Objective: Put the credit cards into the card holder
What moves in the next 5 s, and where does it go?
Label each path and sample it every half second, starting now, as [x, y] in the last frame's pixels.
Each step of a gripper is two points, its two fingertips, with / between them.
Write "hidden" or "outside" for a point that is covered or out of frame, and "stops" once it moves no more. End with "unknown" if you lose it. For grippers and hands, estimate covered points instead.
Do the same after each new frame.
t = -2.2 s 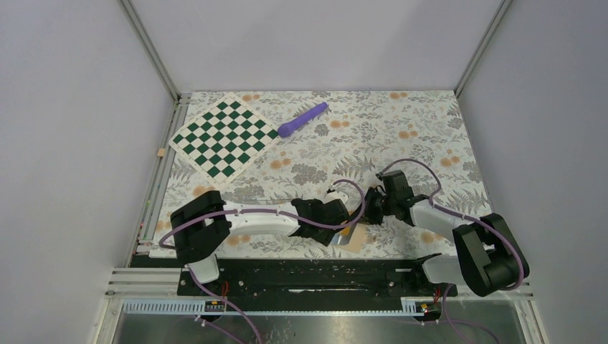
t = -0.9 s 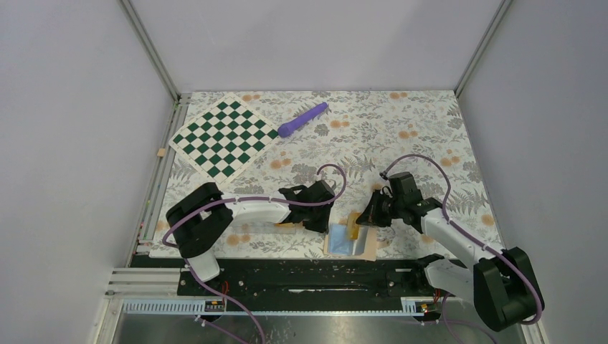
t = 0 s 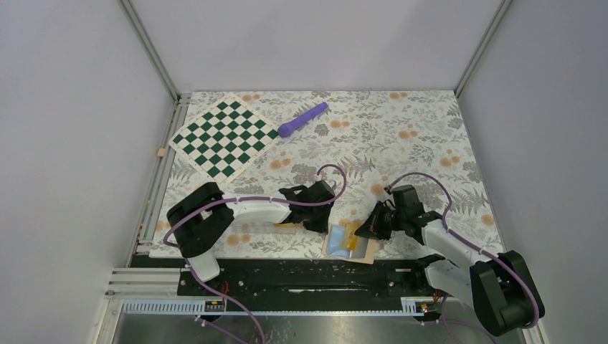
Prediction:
gold credit card: [352, 237] [353, 240] [351, 244] [352, 246] [353, 248] [347, 249] [346, 249] [347, 249] [348, 249] hidden hidden
robot's left gripper: [327, 232]/[327, 232] [327, 232]/[327, 232] [328, 232]/[328, 232] [328, 234]/[329, 234] [330, 240]/[330, 240] [329, 243]/[329, 243] [331, 240]/[340, 241] [334, 248]/[343, 248] [338, 248]/[343, 248] [340, 245]/[349, 246] [343, 246]/[343, 246]
robot's right gripper: [356, 233]/[356, 233] [356, 236]/[356, 236] [355, 241]/[355, 241] [352, 236]/[358, 241] [354, 238]/[361, 243] [346, 239]/[352, 243] [351, 239]/[360, 244] [353, 245]/[357, 248] stops

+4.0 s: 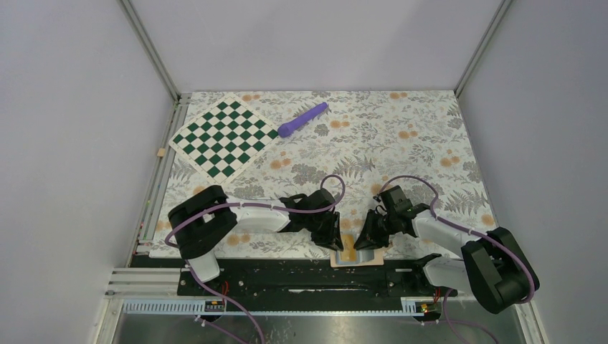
tan card holder with blue pockets: [356, 249] [354, 248] [352, 247] [350, 246] [348, 245] [346, 244] [344, 242] [342, 241] [340, 240] stops
robot's left gripper: [339, 248]/[343, 248] [340, 245]/[349, 247] [343, 246]/[343, 246] [328, 235]/[330, 236] [343, 239]/[356, 241] [344, 248]/[358, 250] [301, 207]/[315, 204] [268, 216]/[280, 212] [275, 218]/[280, 216] [279, 218]/[280, 218] [280, 221]/[284, 220]
robot's right gripper: [354, 247]/[356, 248] [353, 247]/[355, 248] [352, 246]/[353, 247] [350, 238]/[354, 240] [360, 228]/[363, 229] [367, 231]/[370, 232] [348, 220]/[352, 221] [313, 209]/[313, 209] [309, 213]/[309, 213] stops

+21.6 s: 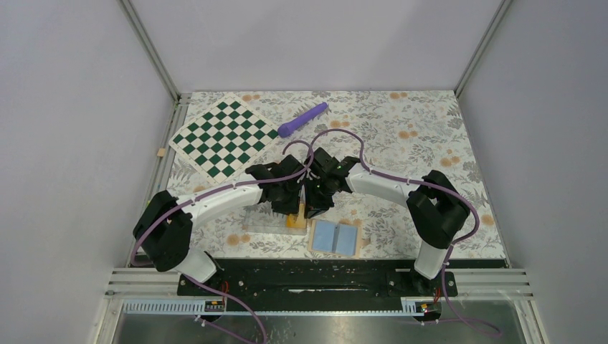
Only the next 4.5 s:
robot's left gripper: [290, 213]/[297, 214] [279, 210]/[294, 210] [277, 217]/[289, 213] [274, 220]/[284, 216] [283, 219]/[288, 218] [290, 218]/[290, 218] [289, 219]/[290, 219] [286, 218]/[293, 216] [294, 218]/[294, 218] [298, 215]/[298, 215]

